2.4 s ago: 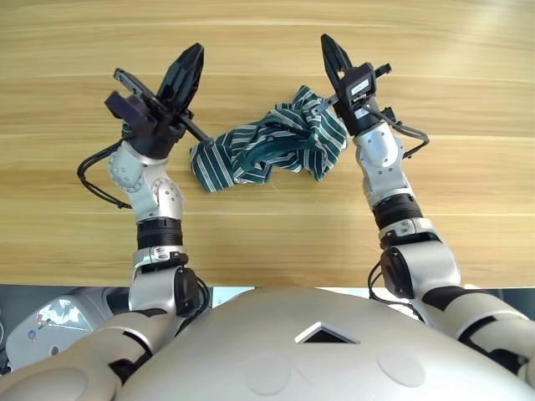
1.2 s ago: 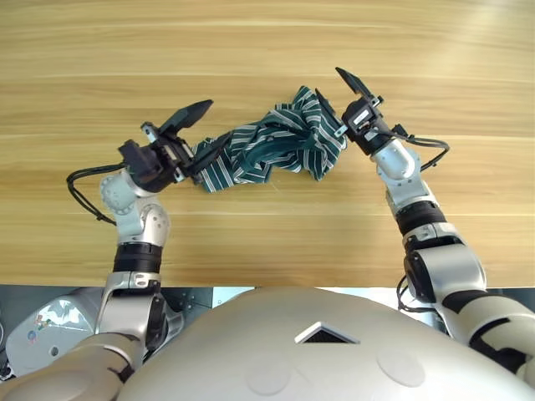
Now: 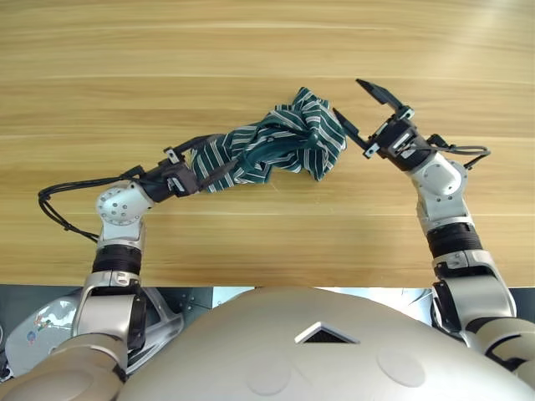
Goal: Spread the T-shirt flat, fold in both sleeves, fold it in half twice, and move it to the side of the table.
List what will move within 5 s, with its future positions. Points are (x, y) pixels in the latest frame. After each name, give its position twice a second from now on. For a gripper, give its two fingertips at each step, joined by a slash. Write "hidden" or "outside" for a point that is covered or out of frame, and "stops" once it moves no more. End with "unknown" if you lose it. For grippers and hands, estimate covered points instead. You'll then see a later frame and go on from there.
green striped T-shirt: (276, 144) (276, 144) (276, 144) (270, 142) (276, 147) (278, 153) stops
left gripper: (217, 134)/(237, 160) (217, 135)/(232, 162) (222, 151)/(231, 176) (211, 150)/(217, 173) (198, 147)/(205, 170) (182, 152)/(192, 176) (156, 103)/(172, 132) (192, 139)/(201, 166) (224, 174)/(226, 199) (227, 171)/(226, 196) (230, 169)/(226, 194)
right gripper: (356, 79)/(333, 108) (340, 103)/(324, 129) (336, 114)/(321, 140) (324, 124)/(315, 145) (341, 126)/(334, 149) (372, 123)/(362, 146) (382, 115)/(366, 143) (364, 145)/(353, 170) (348, 170)/(343, 190) (343, 172)/(340, 185) (338, 175)/(337, 181)

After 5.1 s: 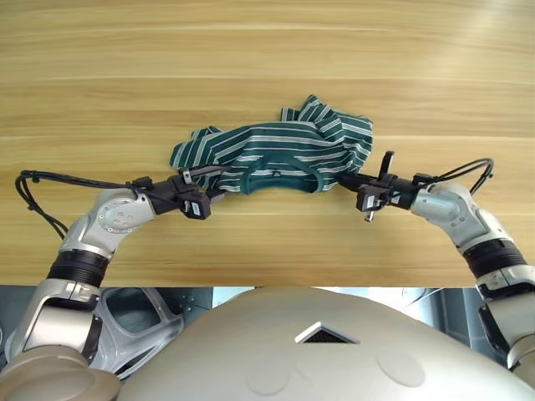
green striped T-shirt: (280, 152) (285, 166) (289, 180) (293, 203) (272, 38) (293, 90) (281, 158) (286, 176) (286, 176) (286, 173) (289, 176)
left gripper: (231, 168)/(226, 193) (196, 169)/(192, 189) (161, 169)/(159, 184) (149, 194)/(145, 206) outside (171, 105)/(172, 112) (199, 209)/(198, 220) (189, 212)/(190, 232) (193, 170)/(194, 180) (202, 178)/(200, 184) (198, 174)/(196, 178)
right gripper: (337, 175)/(337, 180) (380, 173)/(381, 178) (424, 171)/(425, 177) (439, 175)/(441, 182) outside (420, 48)/(419, 55) (371, 217)/(371, 225) (375, 218)/(374, 234) (396, 141)/(391, 155) (379, 161)/(379, 167) (385, 191)/(386, 195)

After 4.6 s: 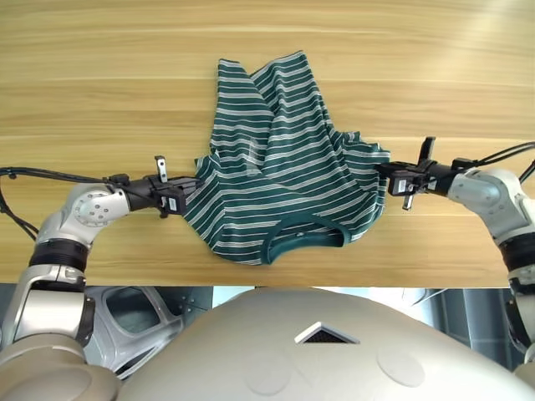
green striped T-shirt: (286, 173) (290, 177) (293, 178) (296, 180) (295, 180) (294, 180) (292, 179) (288, 179) (285, 181) (280, 180) (276, 179)
left gripper: (204, 180)/(201, 185) (196, 172)/(195, 176) (201, 172)/(199, 176) (205, 172)/(203, 176) (194, 185)/(192, 190) (208, 161)/(206, 165) (215, 172)/(212, 176) (205, 178)/(202, 182) (197, 186)/(195, 190) (191, 188)/(188, 191) (184, 189)/(182, 193)
right gripper: (375, 165)/(376, 170) (387, 198)/(388, 201) (387, 199)/(388, 203) (388, 200)/(389, 204) (377, 198)/(378, 201) (375, 197)/(376, 200) (371, 196)/(372, 200) (376, 201)/(377, 204) (385, 209)/(385, 212) (382, 212)/(382, 215) (379, 214)/(379, 218)

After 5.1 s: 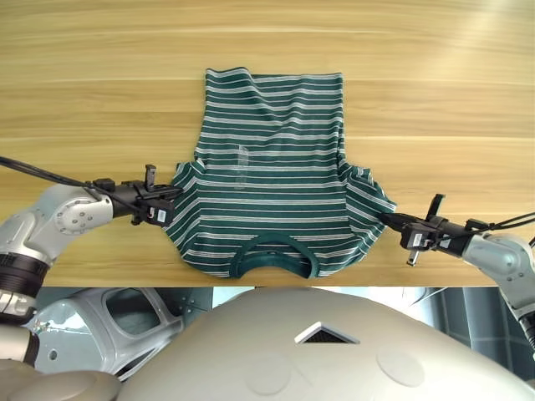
green striped T-shirt: (275, 179) (277, 179) (278, 180) (280, 180) (280, 180) (280, 178) (283, 177) (287, 175) stops
left gripper: (183, 190)/(181, 194) (179, 191)/(175, 201) (175, 192)/(169, 209) (171, 193)/(164, 216) (170, 207)/(167, 214) (170, 196)/(168, 201) (204, 190)/(202, 196) (235, 186)/(232, 191) (254, 169)/(252, 190) (273, 151)/(272, 188) (264, 116)/(272, 175)
right gripper: (378, 215)/(378, 218) (381, 213)/(381, 217) (385, 212)/(385, 215) (389, 211)/(389, 214) (389, 210)/(389, 213) (389, 209)/(389, 212) (384, 209)/(384, 212) (378, 210)/(378, 213) (383, 198)/(380, 205) (388, 185)/(382, 197) (426, 178)/(411, 206)

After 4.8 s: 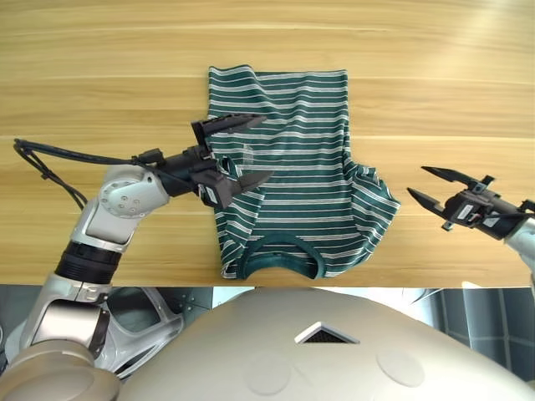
left gripper: (267, 117)/(273, 172) (261, 115)/(271, 175) (258, 114)/(269, 172) (257, 114)/(269, 172) (256, 114)/(269, 171) (258, 114)/(271, 171) (260, 115)/(272, 171) (263, 115)/(275, 171) (267, 115)/(278, 171) (270, 115)/(280, 172) (254, 132)/(262, 191)
right gripper: (421, 167)/(407, 188) (420, 181)/(405, 213) (405, 183)/(394, 209) (400, 195)/(394, 209) (397, 203)/(397, 206) (400, 191)/(399, 194) (373, 183)/(373, 187) (348, 187)/(349, 196) (322, 191)/(325, 206) (321, 178)/(322, 203) (398, 131)/(384, 179)

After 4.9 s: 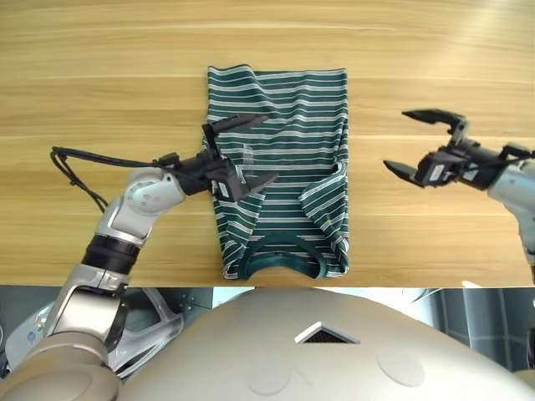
green striped T-shirt: (279, 170) (279, 170) (279, 170) (279, 170) (279, 170) (278, 172) (272, 181) (275, 180) (278, 138) (272, 135) (272, 133)
left gripper: (270, 116)/(278, 175) (190, 193)/(195, 255) (221, 227)/(216, 277) (235, 225)/(228, 269) (240, 241)/(231, 265) (236, 253)/(232, 262) (235, 264)/(232, 272) (227, 246)/(226, 254) (196, 118)/(196, 127) (214, 105)/(212, 112) (219, 99)/(218, 107)
right gripper: (401, 113)/(384, 161) (387, 203)/(385, 251) (348, 231)/(354, 277) (334, 227)/(342, 270) (336, 239)/(344, 261) (338, 247)/(342, 256) (344, 248)/(347, 256) (364, 226)/(365, 235) (369, 94)/(366, 104) (343, 94)/(342, 102) (338, 90)/(336, 99)

